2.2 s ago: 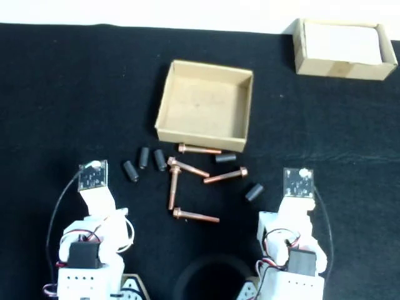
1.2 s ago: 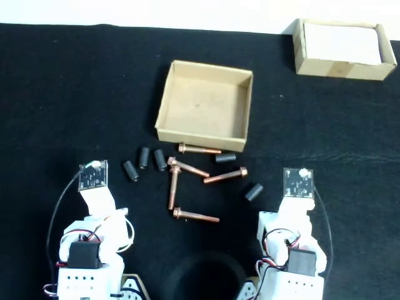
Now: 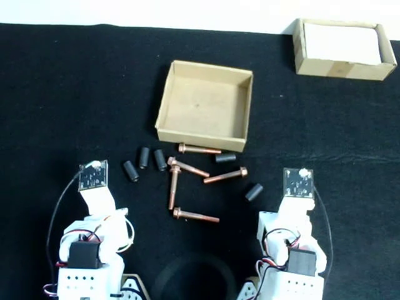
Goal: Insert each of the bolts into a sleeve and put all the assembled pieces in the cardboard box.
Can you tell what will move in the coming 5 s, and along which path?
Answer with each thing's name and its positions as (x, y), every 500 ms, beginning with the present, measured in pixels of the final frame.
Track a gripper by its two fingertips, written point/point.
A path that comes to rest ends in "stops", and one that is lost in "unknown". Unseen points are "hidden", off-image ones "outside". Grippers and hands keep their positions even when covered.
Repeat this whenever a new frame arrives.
left gripper: (109, 207)/(116, 207) (109, 207)/(116, 207) (109, 207)/(116, 207) (106, 202)/(113, 202) (97, 189)/(105, 190) (87, 175)/(96, 176) (104, 193)/(113, 194) (107, 196)/(118, 196) (104, 202)/(126, 198) (105, 211)/(142, 202) (106, 221)/(158, 206)
right gripper: (286, 211)/(277, 210) (286, 211)/(277, 210) (286, 211)/(277, 210) (286, 211)/(277, 210) (286, 211)/(277, 210) (286, 211)/(277, 210) (285, 211)/(276, 210) (272, 198)/(261, 199) (265, 187)/(251, 190) (266, 185)/(250, 187) (268, 183)/(250, 183)

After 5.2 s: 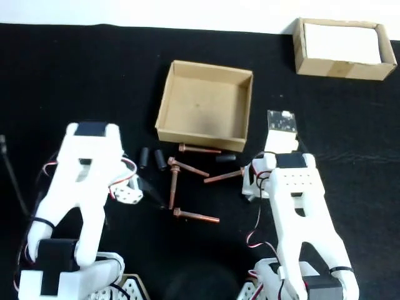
copper bolt: (174, 187) (174, 187) (174, 187) (174, 187) (174, 187) (174, 187) (174, 187) (173, 187) (172, 174) (170, 141) (144, 131)
black cylindrical sleeve: (254, 192) (254, 192) hidden (256, 194) hidden hidden hidden hidden hidden hidden (274, 202)
left gripper: (107, 225)/(164, 208) (116, 212)/(132, 209) (117, 215)/(129, 212) (118, 216)/(128, 213) (117, 212)/(128, 210) (121, 197)/(132, 198) (147, 187)/(161, 190) (165, 179)/(179, 182) (169, 163)/(177, 165) (167, 130)/(176, 132) (138, 129)/(149, 133)
right gripper: (268, 182)/(250, 182) (266, 178)/(246, 178) (264, 190)/(246, 187) (262, 196)/(249, 191) (267, 185)/(257, 182) (288, 171)/(277, 170) (298, 189)/(288, 186) (304, 199)/(294, 196) (303, 197)/(292, 195) (298, 191)/(287, 191) (280, 198)/(266, 201)

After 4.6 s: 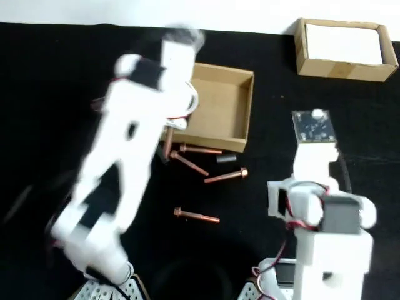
copper bolt: (169, 135) (143, 131) (156, 127) (218, 113) (243, 119) (237, 125) (235, 129) (238, 141) (248, 139) (254, 127) (239, 96)
black cylindrical sleeve: hidden (270, 196) (253, 167) (242, 153) (241, 153) (240, 151) (239, 150) (239, 151) (248, 144) (258, 137) hidden
left gripper: (167, 124)/(176, 126) (137, 129)/(148, 133) (148, 122)/(160, 129) (212, 108)/(223, 116) (240, 113)/(250, 121) (234, 118)/(244, 126) (231, 123)/(241, 130) (234, 133)/(244, 141) (189, 145)/(198, 156) (136, 157)/(144, 168) (103, 169)/(112, 169)
right gripper: (298, 190)/(286, 190) (277, 192)/(263, 195) (260, 162)/(246, 166) (248, 149)/(235, 152) (247, 149)/(235, 153) (246, 147)/(233, 151) (245, 146)/(233, 150) (246, 148)/(233, 151) (256, 141)/(242, 143) (262, 124)/(248, 125) (245, 92)/(234, 92)

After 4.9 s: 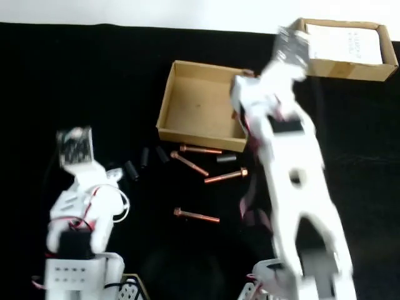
copper bolt: (241, 93) (228, 110) (229, 121) hidden hidden hidden (239, 122) hidden hidden (239, 118) (239, 118)
left gripper: (106, 167)/(116, 167) (88, 178)/(96, 176) (88, 178)/(96, 176) (88, 178)/(96, 176) (88, 178)/(96, 176) (88, 178)/(96, 176) (88, 178)/(96, 176) (88, 178)/(96, 176) (91, 176)/(100, 174) (107, 174)/(117, 174) (167, 203)/(179, 208)
right gripper: (248, 89)/(237, 89) (234, 105)/(224, 105) (235, 124)/(219, 129) (235, 133)/(218, 133) (228, 158)/(212, 150) (231, 161)/(219, 151) (232, 160)/(224, 151) (242, 139)/(234, 131) (264, 139)/(255, 132) (292, 175)/(284, 167) (290, 191)/(283, 183)

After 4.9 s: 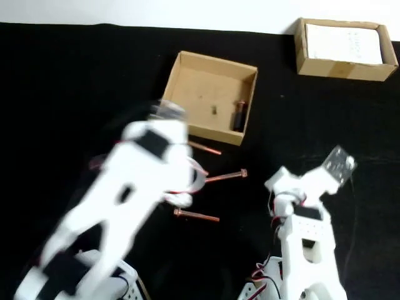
copper bolt: (196, 216) (196, 216) (203, 199) (208, 186) (206, 187) (206, 187) (204, 189) (202, 190) (200, 164) (189, 165) (176, 174)
left gripper: (166, 197)/(178, 202) (171, 226)/(182, 235) (184, 199)/(194, 202) (196, 178)/(206, 178) (199, 177)/(213, 188) (191, 180)/(208, 182) (190, 182)/(208, 180) (192, 182)/(202, 179) (193, 154)/(201, 152) (183, 153)/(192, 152) (171, 160)/(181, 161)
right gripper: (288, 189)/(281, 181) (298, 196)/(291, 187) (298, 195)/(292, 187) (298, 195)/(292, 187) (298, 195)/(292, 187) (298, 195)/(292, 187) (298, 195)/(292, 187) (298, 195)/(292, 187) (304, 169)/(295, 162) (279, 163)/(268, 160) (247, 163)/(233, 165)

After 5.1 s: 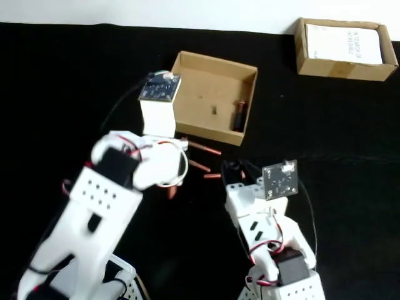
copper bolt: (173, 176) (199, 157) (226, 139) (232, 130) (225, 127) (223, 123) (226, 122) (229, 125) (231, 134) (231, 147) (231, 157)
black cylindrical sleeve: (233, 168) (234, 165) (234, 162) (233, 160) (231, 158) (231, 156) (232, 154) (234, 153) (234, 154) (233, 157) (232, 159)
left gripper: (169, 161)/(179, 163) (196, 145)/(206, 149) (223, 129)/(233, 135) (229, 122)/(239, 128) (220, 120)/(231, 125) (218, 116)/(229, 121) (220, 114)/(231, 118) (223, 117)/(234, 121) (223, 127)/(237, 133) (221, 142)/(239, 149) (220, 153)/(241, 163)
right gripper: (240, 163)/(226, 166) (241, 161)/(227, 164) (241, 158)/(228, 161) (240, 156)/(227, 159) (237, 154)/(225, 157) (238, 151)/(225, 155) (239, 150)/(226, 153) (240, 149)/(228, 153) (241, 149)/(228, 154) (240, 151)/(228, 157) (240, 152)/(227, 159)

